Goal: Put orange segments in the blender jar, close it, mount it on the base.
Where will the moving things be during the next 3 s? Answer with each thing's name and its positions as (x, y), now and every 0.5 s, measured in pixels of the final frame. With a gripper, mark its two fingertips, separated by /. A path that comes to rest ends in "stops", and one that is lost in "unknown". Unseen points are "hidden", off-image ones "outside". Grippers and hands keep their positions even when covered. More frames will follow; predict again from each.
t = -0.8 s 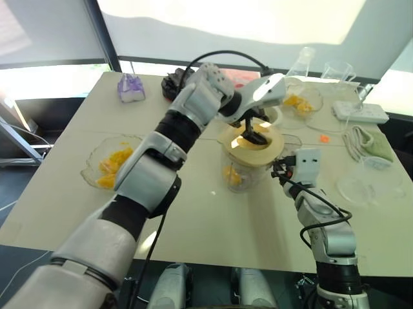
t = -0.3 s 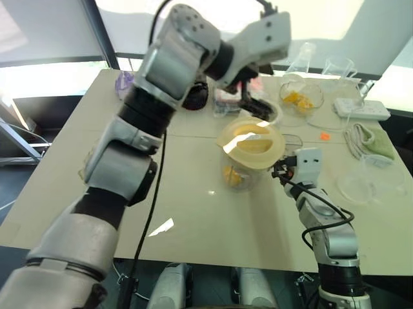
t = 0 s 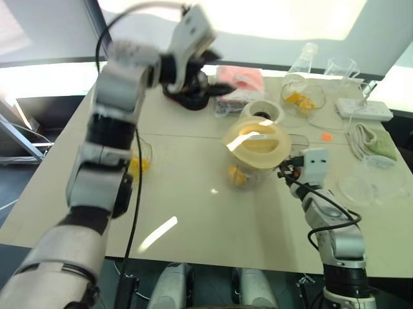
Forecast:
clear blender jar: (252, 162) (290, 126) (314, 40) (279, 71) (275, 74) (271, 78) (268, 80)
beige blender lid: (259, 142) (313, 100) (350, 1) (294, 30) (288, 36) (283, 41) (279, 45)
orange segments: (237, 175) (262, 147) (277, 70) (256, 98) (253, 101) (251, 104) (249, 106)
left gripper: (237, 88)/(221, 57) (213, 142)/(194, 123) (215, 142)/(197, 121) (211, 139)/(191, 118) (211, 138)/(190, 117) (210, 136)/(189, 117) (210, 134)/(188, 115)
right gripper: (279, 162)/(285, 158) (331, 133)/(338, 128) (346, 48)/(352, 41) (303, 73)/(308, 68) (301, 78)/(306, 74) (299, 83)/(304, 79) (297, 86)/(303, 82)

